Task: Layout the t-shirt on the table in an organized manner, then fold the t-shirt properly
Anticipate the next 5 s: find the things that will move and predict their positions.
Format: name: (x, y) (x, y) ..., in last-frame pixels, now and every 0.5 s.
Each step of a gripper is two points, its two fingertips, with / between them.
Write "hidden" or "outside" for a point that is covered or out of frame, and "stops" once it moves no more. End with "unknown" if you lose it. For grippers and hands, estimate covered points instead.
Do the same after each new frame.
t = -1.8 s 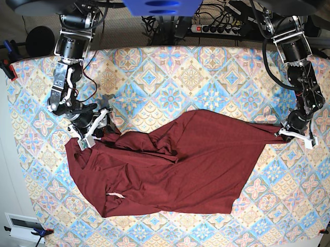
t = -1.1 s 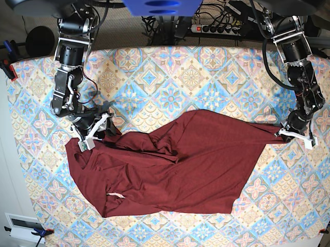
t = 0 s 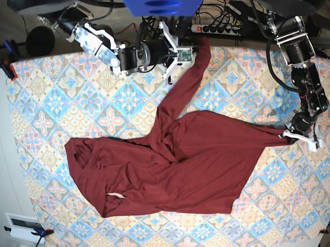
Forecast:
robot's left gripper: (287, 143)/(287, 143) (293, 129)/(285, 133) (250, 102)/(241, 102) (199, 63)/(188, 57) (221, 77)/(221, 76) (283, 113)/(282, 113) (292, 112)/(291, 112) (294, 112)/(293, 112) (295, 109)/(294, 109) (291, 108)/(291, 108) (283, 106)/(282, 106)
robot's right gripper: (193, 44)/(193, 45) (188, 65)/(186, 76) (159, 95)/(154, 104) (138, 109)/(132, 117) (135, 107)/(129, 114) (117, 133)/(110, 139) (127, 135)/(121, 142) (117, 135)/(110, 140) (111, 134)/(105, 139) (115, 136)/(112, 140) (94, 133)/(94, 133)

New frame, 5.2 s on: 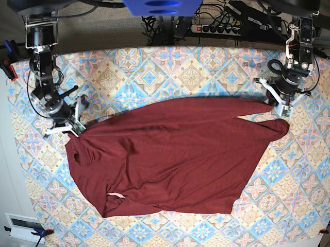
dark red t-shirt: (173, 155) (165, 147) (158, 140) (153, 138) (149, 137) (149, 136) (147, 136) (146, 135) stops
robot's left gripper: (272, 105)/(271, 105) (246, 87)/(245, 86) (238, 70)/(237, 69) (244, 71)/(243, 71) (244, 70)/(243, 70) (240, 67)/(240, 66) (249, 78)/(240, 71) (269, 88)/(259, 84) (270, 71)/(264, 67) (282, 110)/(276, 110) (255, 114)/(247, 116)
robot's right gripper: (78, 131)/(78, 131) (52, 104)/(52, 104) (44, 92)/(44, 92) (36, 88)/(35, 89) (34, 87)/(34, 87) (35, 86)/(34, 87) (35, 84)/(34, 84) (33, 84)/(33, 84) (31, 93)/(31, 93) (31, 88)/(31, 88) (31, 88)/(31, 88)

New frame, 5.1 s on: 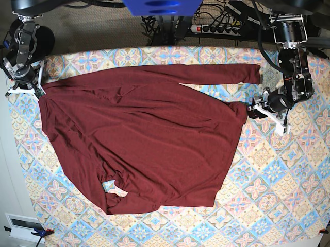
dark red t-shirt: (145, 134) (146, 133) (147, 131) (148, 130) (148, 130) (148, 130) (148, 130) (152, 134) (168, 139) (175, 142) (176, 142)
robot's left gripper: (256, 114)/(248, 116) (237, 106)/(237, 106) (260, 93)/(260, 93) (287, 116)/(272, 118) (237, 154)/(222, 157) (241, 157)/(227, 161) (227, 155)/(214, 158) (241, 174)/(240, 174) (271, 180)/(270, 181) (270, 171)/(258, 175) (283, 123)/(271, 127)
robot's right gripper: (31, 88)/(31, 89) (31, 88)/(31, 89) (32, 88)/(31, 89) (32, 88)/(31, 88) (31, 90)/(31, 90) (31, 90)/(31, 91) (31, 91)/(31, 91) (32, 93)/(31, 93) (41, 93)/(41, 93) (47, 105)/(47, 105) (66, 125)/(61, 129)

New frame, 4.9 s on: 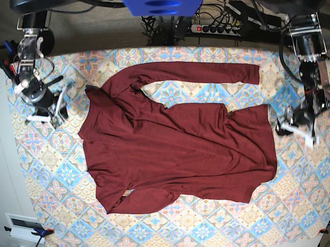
dark red t-shirt: (176, 142) (176, 142) (178, 141) (181, 137) stops
robot's left gripper: (288, 134)/(276, 138) (273, 110)/(262, 115) (276, 110)/(275, 110) (289, 107)/(289, 107) (294, 103)/(293, 103) (294, 103)/(293, 103) (293, 103)/(293, 103) (290, 102)/(289, 102) (286, 102)/(285, 102) stops
robot's right gripper: (63, 113)/(58, 116) (66, 124)/(61, 127) (67, 124)/(62, 127) (78, 124)/(69, 129) (78, 133)/(69, 137) (85, 132)/(75, 135) (86, 130)/(84, 130) (67, 160)/(66, 160) (71, 176)/(67, 176) (65, 161)/(57, 164) (83, 143)/(75, 146)

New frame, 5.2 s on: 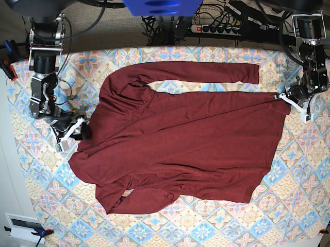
dark red t-shirt: (180, 138) (180, 138) (178, 138) (174, 136) stops
robot's left gripper: (285, 102)/(285, 102) (285, 102)/(285, 102) (285, 102)/(285, 102) (284, 102)/(284, 102) (285, 102)/(284, 102) (285, 101)/(284, 102) (289, 103)/(287, 103) (289, 103)/(287, 103) (283, 106)/(281, 106) (292, 96)/(284, 101) (273, 75)/(263, 78)
robot's right gripper: (90, 134)/(83, 135) (91, 135)/(85, 135) (80, 136)/(80, 136) (55, 110)/(55, 110) (55, 105)/(54, 105) (72, 118)/(66, 119) (81, 117)/(75, 118) (63, 113)/(63, 113) (55, 113)/(55, 113) stops

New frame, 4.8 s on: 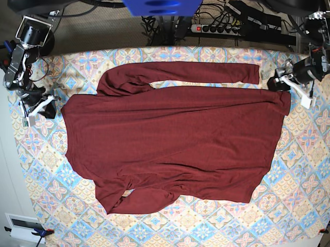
dark red t-shirt: (172, 135) (172, 135) (172, 135) (173, 134) (173, 133) (173, 133) (173, 133) (171, 133) (167, 133) (167, 137) (165, 138)
robot's left gripper: (280, 86)/(269, 89) (263, 70)/(252, 72) (241, 73)/(240, 74) (243, 59)/(242, 59) (262, 70)/(261, 70) (262, 70)/(261, 70) (262, 74)/(261, 74) (261, 75)/(261, 75) (278, 73)/(278, 73) (306, 93)/(306, 93) (286, 105)/(285, 105)
robot's right gripper: (55, 114)/(55, 114) (55, 114)/(55, 114) (56, 107)/(56, 107) (59, 99)/(57, 99) (78, 96)/(70, 98) (79, 96)/(72, 97) (76, 102)/(70, 103) (64, 100)/(64, 100) (53, 98)/(53, 98) stops

